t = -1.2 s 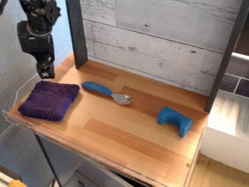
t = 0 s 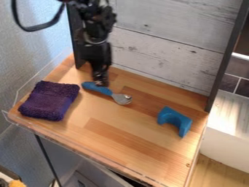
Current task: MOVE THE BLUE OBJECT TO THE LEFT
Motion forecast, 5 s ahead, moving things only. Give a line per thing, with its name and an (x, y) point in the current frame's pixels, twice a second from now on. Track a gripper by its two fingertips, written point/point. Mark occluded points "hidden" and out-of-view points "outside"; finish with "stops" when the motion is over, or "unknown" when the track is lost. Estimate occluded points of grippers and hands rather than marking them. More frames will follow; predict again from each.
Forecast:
blue arch block: (175, 121) (175, 121) (177, 120) (181, 124) (183, 125) (175, 114) (151, 96) (117, 97) (97, 110) (91, 124) (92, 126)
black robot gripper: (101, 86)/(103, 77) (135, 105)/(141, 94) (160, 123)/(167, 110) (166, 133)/(174, 118) (167, 132)/(173, 122) (159, 120)/(164, 112) (134, 103)/(139, 95) (99, 102)/(110, 91) (79, 115)/(94, 101) (74, 129)/(90, 115) (75, 128)/(92, 111)

